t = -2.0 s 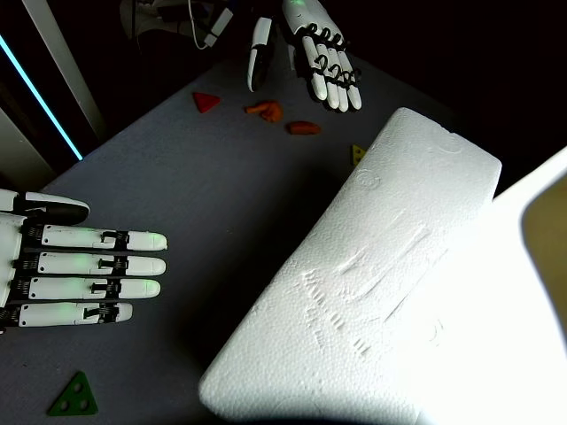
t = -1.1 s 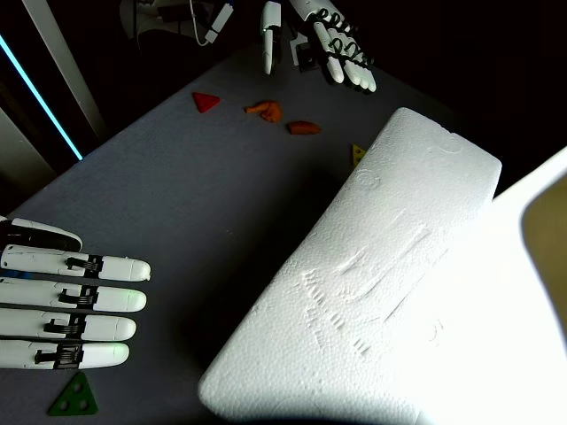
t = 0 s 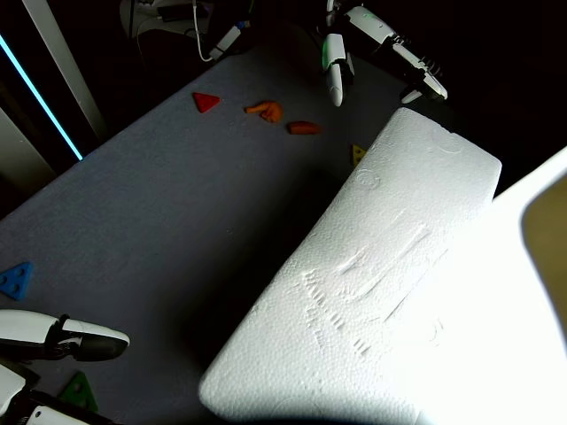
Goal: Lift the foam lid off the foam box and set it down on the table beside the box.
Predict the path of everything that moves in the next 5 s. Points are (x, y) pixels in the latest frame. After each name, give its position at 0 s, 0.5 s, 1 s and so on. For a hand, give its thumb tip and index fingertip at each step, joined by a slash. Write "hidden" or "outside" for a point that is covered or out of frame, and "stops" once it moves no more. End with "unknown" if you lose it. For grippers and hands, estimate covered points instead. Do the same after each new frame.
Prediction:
left robot hand: (128, 343)/(142, 423) (169, 358)/(184, 423) (203, 356)/(228, 423) (227, 351)/(262, 423) (231, 351)/(274, 423) (232, 339)/(286, 423) (223, 343)/(272, 423) (215, 358)/(251, 423) (215, 369)/(246, 423) (219, 371)/(251, 423) (227, 363)/(264, 423)
right robot hand: (338, 105)/(446, 97) (347, 121)/(456, 117) (353, 127)/(463, 126) (359, 130)/(467, 132) (363, 129)/(467, 134) stops

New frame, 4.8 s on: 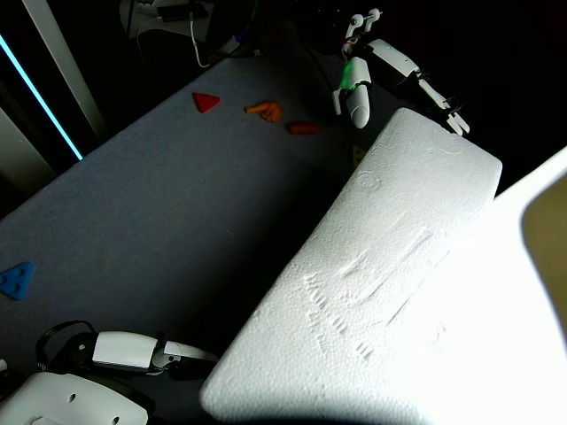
white foam lid: (377, 283) (381, 285) (384, 281) (389, 264) (365, 247) (317, 232) (260, 205) (231, 196) (211, 200) (196, 208) (213, 240)
left robot hand: (225, 364)/(261, 423) (231, 362)/(268, 423) (234, 355)/(270, 423) (231, 338)/(260, 423) (186, 312)/(235, 423) (114, 281)/(198, 420) (52, 245)/(130, 366) (36, 229)/(105, 332) (35, 233)/(98, 322) (37, 242)/(96, 319) (61, 266)/(106, 341)
right robot hand: (361, 127)/(462, 135) (369, 130)/(465, 135) (377, 132)/(468, 134) (385, 116)/(486, 109) (375, 95)/(486, 82) (350, 79)/(464, 67) (319, 58)/(431, 54) (289, 50)/(401, 53) (267, 59)/(360, 69) (249, 73)/(322, 89) (251, 93)/(320, 116)

